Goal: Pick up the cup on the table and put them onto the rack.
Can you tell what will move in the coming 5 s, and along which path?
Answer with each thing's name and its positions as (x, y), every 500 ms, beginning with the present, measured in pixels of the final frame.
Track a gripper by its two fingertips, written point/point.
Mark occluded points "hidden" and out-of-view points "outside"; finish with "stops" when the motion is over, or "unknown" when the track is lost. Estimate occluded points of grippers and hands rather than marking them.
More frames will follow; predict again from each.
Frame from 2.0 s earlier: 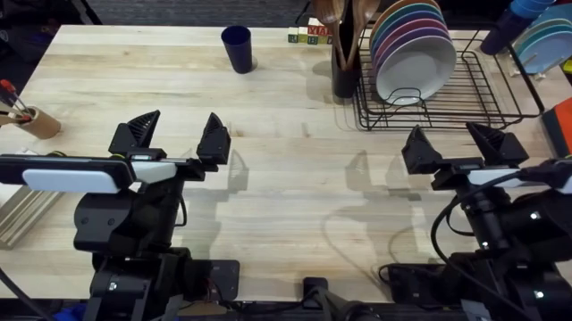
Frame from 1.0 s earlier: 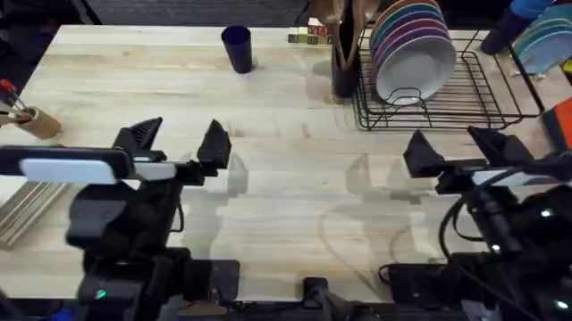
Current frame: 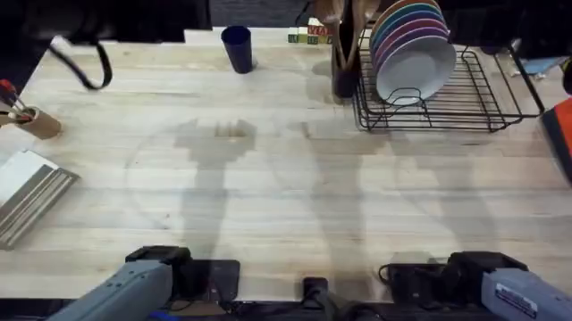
dark blue plastic cup: (238, 49) (238, 49) (238, 49) (238, 49) (238, 49) (238, 49) (237, 49) (233, 49) (236, 42) (238, 35) (246, 23)
robot's left gripper: (129, 16)/(192, 16) (145, 26)/(201, 27) (165, 18)/(214, 19) (179, 3)/(222, 4) (185, 18)/(224, 16) (194, 28)/(230, 24) (202, 45)/(234, 40) (219, 40)/(219, 40) (217, 41)/(217, 41) (216, 22)/(216, 22) (234, 2)/(234, 2)
robot's right gripper: (459, 21)/(523, 18) (447, 22)/(505, 19) (446, 21)/(504, 19) (446, 21)/(504, 19) (446, 21)/(504, 18) (446, 21)/(504, 18) (446, 21)/(504, 18) (446, 21)/(504, 18) (448, 15)/(507, 12) (448, 16)/(507, 11) (465, 16)/(533, 4)

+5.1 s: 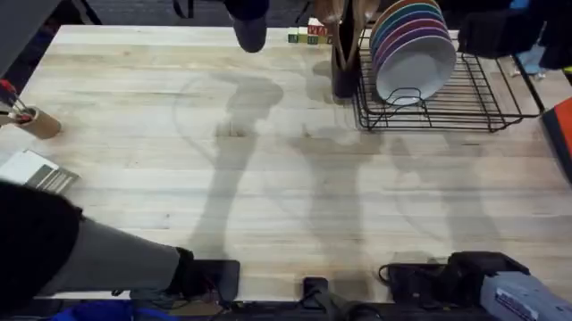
dark blue plastic cup: (248, 21) (309, 21) (363, 21) (390, 56) (386, 72) (382, 87) (380, 94) (385, 96) (391, 97) (387, 99) (386, 99)
robot's left gripper: outside outside outside (383, 35)/(383, 35) (385, 46)/(385, 46) (375, 69)/(375, 69) (373, 77)/(373, 77) (381, 82)/(381, 82) (380, 82)/(380, 82) (376, 85)/(376, 85) (375, 88)/(376, 88)
robot's right gripper: (467, 22)/(536, 8) (471, 40)/(541, 26) (470, 43)/(540, 29) (470, 43)/(540, 29) (470, 43)/(540, 29) (470, 43)/(540, 29) (470, 44)/(540, 29) (470, 44)/(540, 29) (470, 44)/(540, 29) (470, 44)/(540, 29) (465, 46)/(533, 31)

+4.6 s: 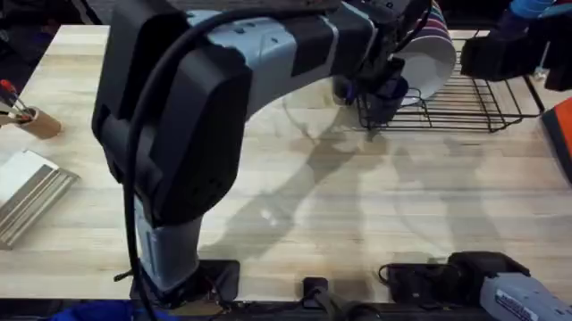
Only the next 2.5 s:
robot's left gripper: (375, 88)/(375, 88) (374, 87)/(376, 88) (373, 87)/(379, 89) (372, 85)/(379, 87) (370, 85)/(378, 87) (370, 67)/(378, 69)

